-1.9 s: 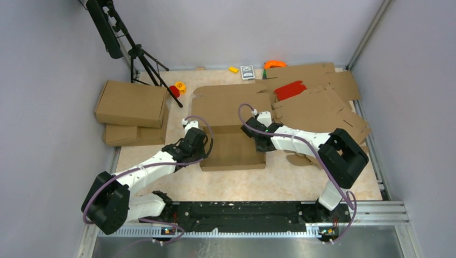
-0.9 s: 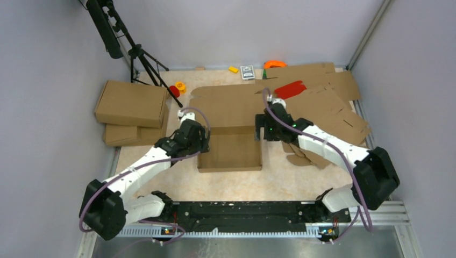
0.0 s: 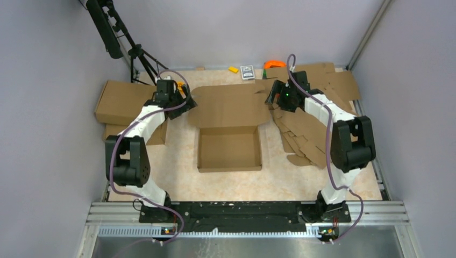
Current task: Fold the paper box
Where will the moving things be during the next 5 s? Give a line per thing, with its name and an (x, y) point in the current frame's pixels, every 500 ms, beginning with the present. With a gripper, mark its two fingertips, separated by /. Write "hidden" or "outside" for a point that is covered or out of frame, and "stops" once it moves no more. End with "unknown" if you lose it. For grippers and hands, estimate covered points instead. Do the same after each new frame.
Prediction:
brown cardboard box: (230, 127) (230, 127) (231, 126) (237, 121) (240, 125) (242, 130) (242, 132) (234, 120) (235, 110) (238, 115) (240, 122)
robot's left gripper: (181, 113)/(196, 105) (192, 112)/(196, 109) (199, 105)/(199, 105) (205, 111)/(205, 111) (207, 119)/(207, 119) (212, 129)/(212, 129) (211, 127)/(211, 127) (203, 112)/(203, 112) (205, 101)/(205, 101) (207, 111)/(207, 111) (210, 115)/(210, 115)
robot's right gripper: (266, 103)/(280, 108) (261, 103)/(266, 105) (259, 100)/(259, 100) (265, 99)/(265, 99) (271, 103)/(271, 103) (272, 113)/(272, 113) (273, 115)/(273, 115) (261, 100)/(261, 100) (253, 93)/(262, 92) (265, 104)/(267, 104) (263, 112)/(275, 112)

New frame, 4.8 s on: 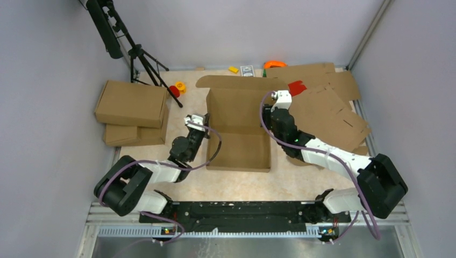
brown cardboard box: (239, 122) (241, 123) (239, 124) (239, 119) (239, 117) (241, 112) (242, 116) (242, 118) (243, 125) (243, 130) (242, 134)
robot's left gripper: (210, 114)/(210, 114) (210, 116)/(210, 116) (208, 114)/(212, 115) (203, 97)/(209, 98) (207, 95)/(207, 95) (206, 92)/(206, 92) (209, 103)/(209, 103) (212, 102)/(212, 102) (214, 117)/(214, 117) (212, 127)/(212, 127) (211, 132)/(211, 132)
robot's right gripper: (263, 113)/(273, 112) (271, 100)/(277, 100) (275, 101)/(275, 101) (274, 96)/(274, 96) (274, 96)/(274, 96) (273, 87)/(273, 87) (276, 98)/(276, 98) (276, 98)/(276, 98) (277, 109)/(277, 109) (274, 119)/(285, 119) (267, 143)/(284, 137)

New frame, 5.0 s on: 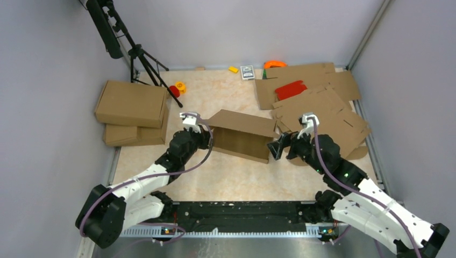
brown cardboard box: (242, 135) (244, 140) (243, 140) (243, 140) (242, 144) (243, 145) (244, 145) (245, 145) (245, 145) (244, 140) (248, 128)
robot's left gripper: (211, 132)/(211, 132) (209, 136)/(209, 136) (196, 138)/(196, 138) (215, 123)/(215, 123) (219, 143)/(219, 143) (218, 137)/(218, 137) (211, 147)/(211, 147) (219, 175)/(219, 175) (218, 182)/(218, 182) (217, 181)/(217, 181) (220, 172)/(220, 172)
robot's right gripper: (267, 142)/(285, 136) (261, 129)/(280, 125) (265, 151)/(279, 149) (272, 141)/(272, 141) (272, 155)/(272, 155) (268, 143)/(268, 143) (273, 143)/(274, 143) (259, 125)/(270, 124) (253, 123)/(260, 123) (255, 121)/(257, 121) (259, 116)/(260, 116)

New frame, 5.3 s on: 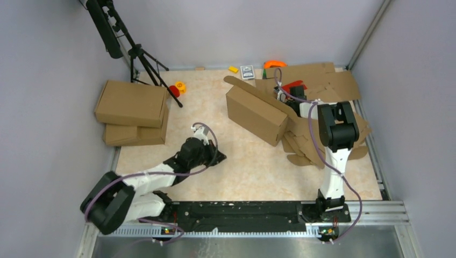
brown cardboard box: (258, 113) (251, 123) (244, 139) (234, 146) (232, 146) (231, 147) (232, 146) (234, 145) (234, 145) (237, 144) (239, 143)
robot's left gripper: (226, 156)/(226, 156) (243, 131)/(243, 131) (231, 149)/(231, 149) (215, 154)/(225, 152) (217, 156)/(228, 154) (223, 153)/(234, 151) (226, 155)/(235, 153) (226, 158)/(237, 155) (234, 173)/(246, 171) (237, 173)/(247, 170) (239, 172)/(249, 169)
robot's right gripper: (259, 121)/(261, 121) (252, 127)/(253, 127) (246, 145)/(248, 145) (246, 149)/(249, 148) (247, 146)/(251, 145) (249, 140)/(261, 136) (255, 146)/(265, 138) (254, 150)/(263, 142) stops

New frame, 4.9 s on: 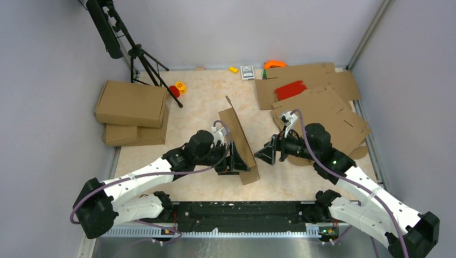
brown cardboard box: (239, 143) (239, 143) (238, 143) (238, 143) (238, 143) (241, 138) (241, 135) (241, 134) (244, 132) (249, 128) (252, 127)
robot's left gripper: (240, 172)/(249, 169) (224, 147)/(233, 145) (217, 136)/(225, 130) (210, 124)/(221, 122) (208, 116)/(220, 116) (207, 114)/(220, 115) (216, 128)/(226, 128) (231, 150)/(238, 152) (248, 159)/(253, 162) (263, 154)/(269, 157) (255, 146)/(264, 150)
robot's right gripper: (255, 153)/(264, 145) (257, 139)/(268, 133) (242, 120)/(252, 118) (252, 133)/(263, 130) (257, 160)/(268, 159) (255, 162)/(257, 162) (257, 152)/(262, 152) (253, 144)/(263, 143) (243, 132)/(257, 129) (251, 121)/(265, 120) (267, 109)/(285, 109)

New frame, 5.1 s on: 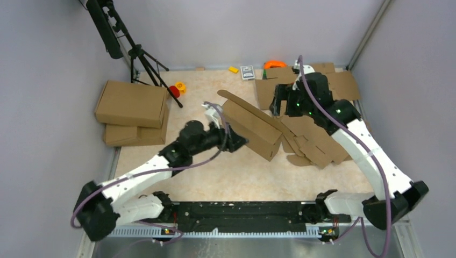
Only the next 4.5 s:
brown cardboard box: (252, 127) (252, 127) (252, 127) (254, 129) (254, 130) (254, 130) (256, 132) (257, 134) stops
robot's left gripper: (238, 136)/(247, 139) (199, 108)/(213, 108) (211, 86)/(222, 94) (223, 93)/(228, 98) (228, 99)/(229, 100) (227, 102)/(227, 102) (229, 105)/(229, 105) (228, 110)/(228, 110) (229, 114)/(229, 114) (228, 115)/(228, 115)
robot's right gripper: (271, 107)/(292, 106) (287, 128)/(299, 127) (285, 136)/(296, 135) (285, 135)/(291, 135) (283, 133)/(287, 133) (283, 137)/(290, 137) (285, 141)/(289, 141) (289, 140)/(290, 140) (287, 136)/(294, 138) (294, 137)/(299, 138)

